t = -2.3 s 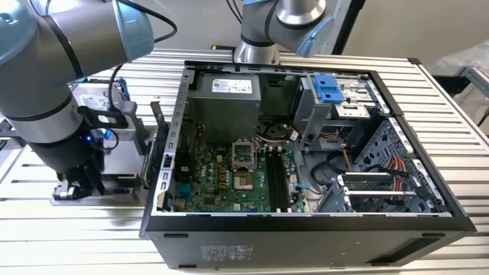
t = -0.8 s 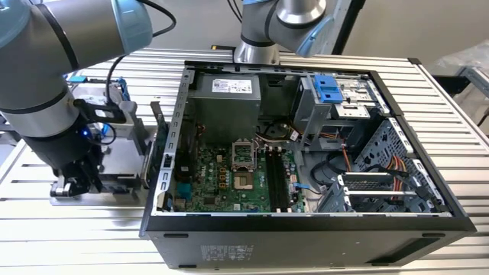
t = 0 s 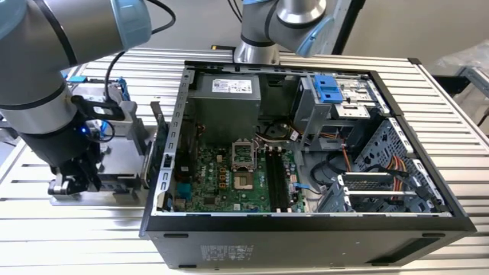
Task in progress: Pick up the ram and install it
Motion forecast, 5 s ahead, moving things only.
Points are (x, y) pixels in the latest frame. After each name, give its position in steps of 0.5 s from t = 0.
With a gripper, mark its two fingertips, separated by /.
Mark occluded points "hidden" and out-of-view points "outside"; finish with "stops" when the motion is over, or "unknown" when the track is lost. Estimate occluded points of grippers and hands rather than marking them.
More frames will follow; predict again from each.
RAM stick: (90, 186) (89, 185) (88, 184) (87, 183) (86, 182) (85, 180) (83, 179) (82, 177) (81, 176) stops
gripper: (94, 188)/(94, 188) (93, 187)/(93, 187) (92, 186)/(92, 186) (91, 184)/(91, 184) (90, 183)/(90, 183) (89, 181)/(89, 181) (88, 180)/(88, 180) (87, 179)/(87, 179) (86, 178)/(86, 178) stops

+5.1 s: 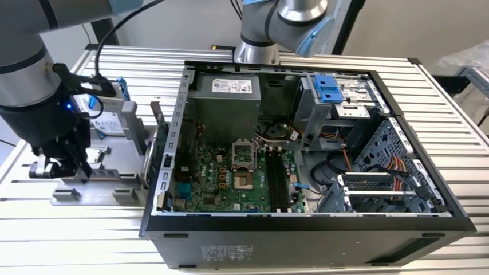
RAM stick: (79, 173) (77, 172) (76, 171) (75, 169) (74, 167) (72, 165) (71, 162) (69, 160) (68, 158) (66, 156) (65, 154)
gripper: (84, 175)/(84, 175) (83, 174)/(83, 174) (82, 173)/(82, 173) (81, 171)/(81, 171) (79, 168)/(79, 168) (77, 166)/(77, 166) (75, 163)/(75, 163) (73, 161)/(73, 161) (71, 158)/(71, 158) (70, 156)/(70, 156) (69, 155)/(69, 155)

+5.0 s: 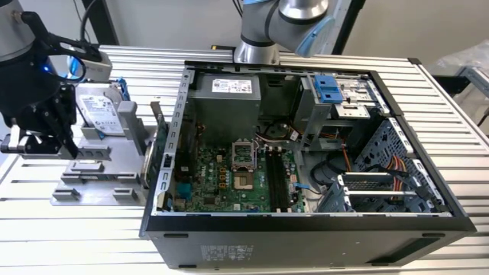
RAM stick: (65, 154) (63, 152) (61, 149) (59, 147) (57, 144) (55, 141) (53, 138) (51, 135) (49, 133) stops
gripper: (69, 155)/(69, 155) (68, 153)/(68, 153) (67, 150)/(67, 150) (64, 148)/(64, 148) (62, 144)/(62, 144) (59, 141)/(59, 141) (57, 138)/(57, 138) (55, 135)/(55, 135) (53, 132)/(53, 132) stops

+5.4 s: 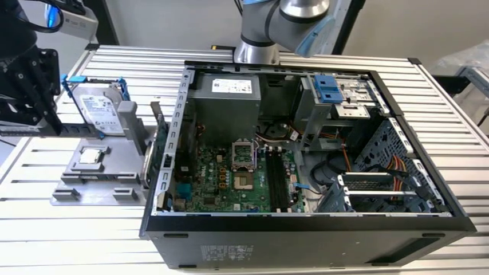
RAM stick: (47, 131) (54, 131) (60, 131) (66, 131) (74, 131) (82, 131) (89, 131) (97, 131) (105, 131) (112, 131) (117, 131)
gripper: (54, 131)/(54, 131) (59, 131)/(59, 131) (67, 131)/(67, 131) (75, 131)/(75, 131) (82, 131)/(82, 131) (90, 131)/(90, 131) (97, 131)/(97, 131) (105, 131)/(105, 131) (114, 132)/(114, 132) (120, 132)/(120, 132) (125, 132)/(125, 132)

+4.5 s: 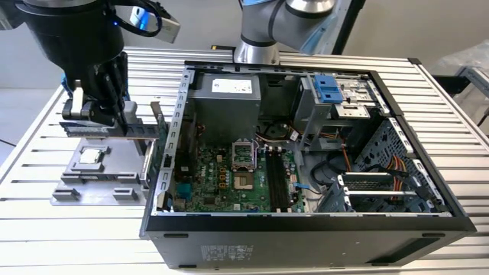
RAM stick: (112, 131) (117, 131) (123, 131) (128, 131) (132, 131) (140, 131) (147, 131) (153, 131) (160, 131) (167, 131) (174, 131)
gripper: (120, 132)/(120, 132) (125, 132)/(125, 132) (131, 132)/(131, 132) (137, 132)/(137, 132) (144, 132)/(144, 132) (151, 132)/(151, 132) (156, 132)/(156, 132) (162, 132)/(162, 132) (169, 132)/(169, 132) (175, 132)/(175, 132) (183, 132)/(183, 132)

